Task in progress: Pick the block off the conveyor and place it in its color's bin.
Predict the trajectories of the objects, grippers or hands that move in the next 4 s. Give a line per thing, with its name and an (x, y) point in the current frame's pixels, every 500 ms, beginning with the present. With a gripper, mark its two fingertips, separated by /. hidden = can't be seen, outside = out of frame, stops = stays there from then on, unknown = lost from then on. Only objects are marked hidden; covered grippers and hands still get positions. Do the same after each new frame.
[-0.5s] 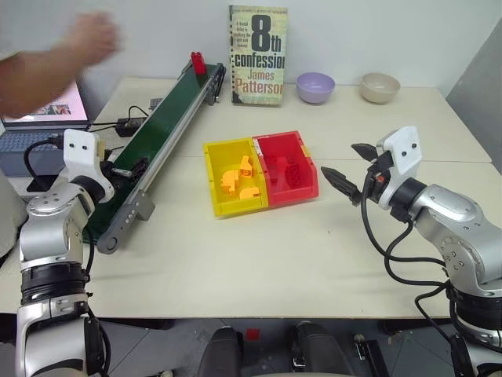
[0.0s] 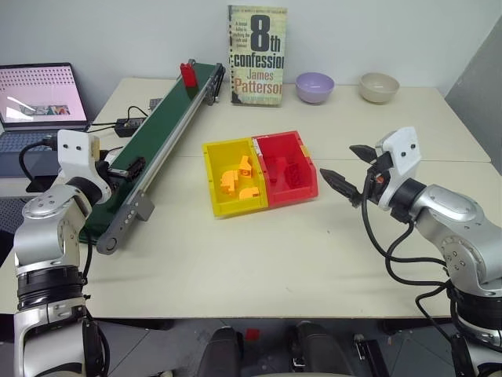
red block: (188, 75) (177, 89) (165, 104) (152, 121) (136, 142) (119, 162) (103, 176) (187, 128) (277, 148)
left gripper: (143, 159)/(107, 151) (144, 156)/(109, 149) (146, 153)/(111, 147) (146, 153)/(111, 147) (146, 157)/(111, 152) (139, 162)/(109, 157) (123, 168)/(105, 164) (216, 130)/(202, 122) (299, 151)/(293, 139)
right gripper: (320, 169)/(349, 147) (304, 170)/(330, 144) (288, 172)/(310, 140) (279, 178)/(298, 144) (275, 188)/(291, 151) (274, 194)/(289, 156) (275, 195)/(289, 156) (300, 188)/(325, 158) (321, 191)/(353, 170)

